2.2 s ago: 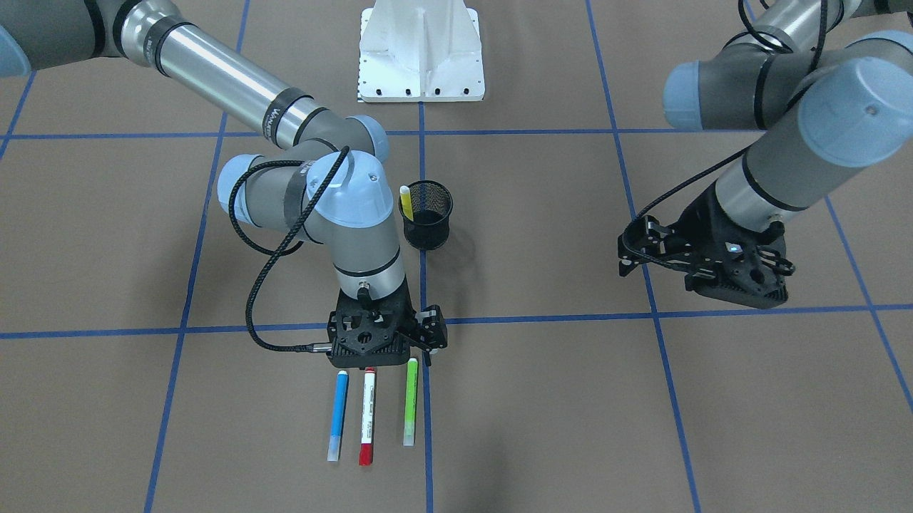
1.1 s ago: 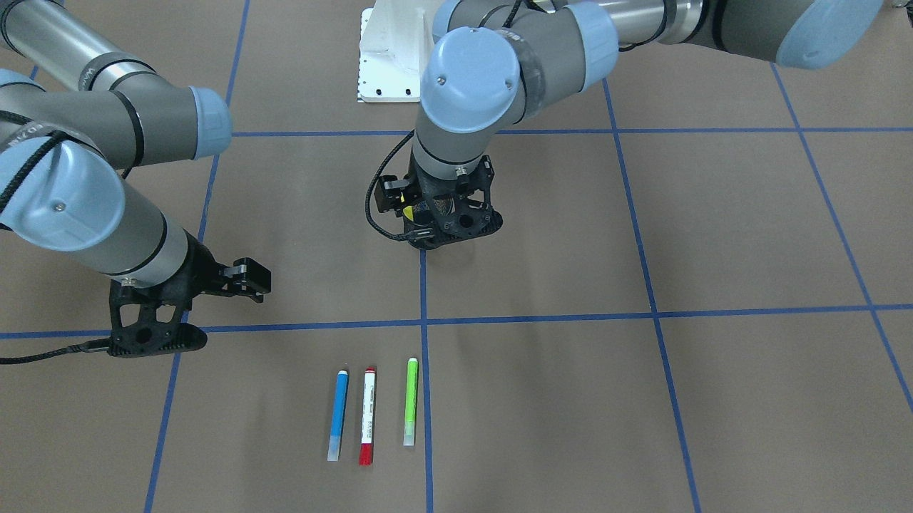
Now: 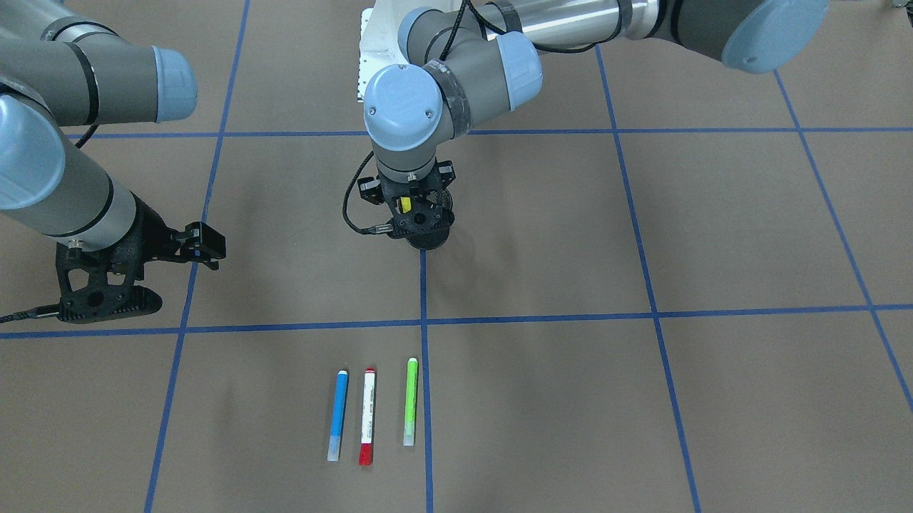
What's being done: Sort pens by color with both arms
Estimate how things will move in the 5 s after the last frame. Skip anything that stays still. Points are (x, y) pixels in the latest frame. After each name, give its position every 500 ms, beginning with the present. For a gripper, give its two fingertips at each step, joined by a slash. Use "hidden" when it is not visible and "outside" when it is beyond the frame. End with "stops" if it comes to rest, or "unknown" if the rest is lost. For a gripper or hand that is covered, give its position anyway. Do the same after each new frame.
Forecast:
yellow highlighter pen: (412, 215) (412, 215) (422, 220) (439, 228) (457, 235) (465, 277) (463, 352) (462, 427) stops
robot's left gripper: (422, 197)/(396, 203) (414, 198)/(403, 200) (413, 191)/(403, 193) (431, 167)/(420, 169) (464, 170)/(451, 170) (488, 271)/(476, 270) (489, 374)/(477, 373) (472, 401)/(462, 400) (483, 399)/(453, 397) (509, 376)/(453, 369) (631, 304)/(567, 295)
robot's right gripper: (215, 264)/(147, 274) (216, 264)/(149, 274) (218, 264)/(150, 274) (217, 264)/(149, 274) (216, 265)/(147, 275) (214, 266)/(146, 275) (213, 266)/(145, 276) (212, 267)/(144, 277) (210, 269)/(142, 278) (172, 281)/(99, 289) (16, 290)/outside

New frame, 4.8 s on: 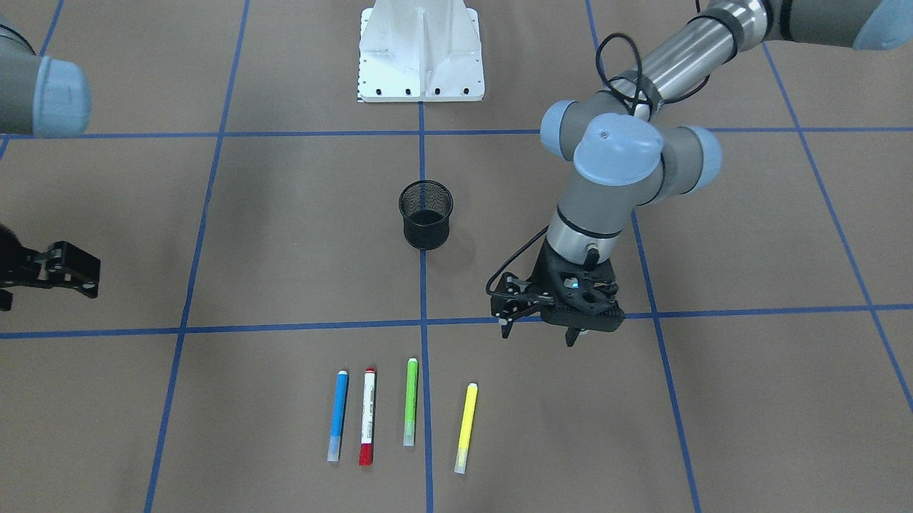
robot's left gripper: (564, 343)/(506, 335) (748, 265)/(676, 253) outside/(898, 228) outside outside outside stops
robot's right gripper: (98, 291)/(19, 303) outside outside outside outside outside stops

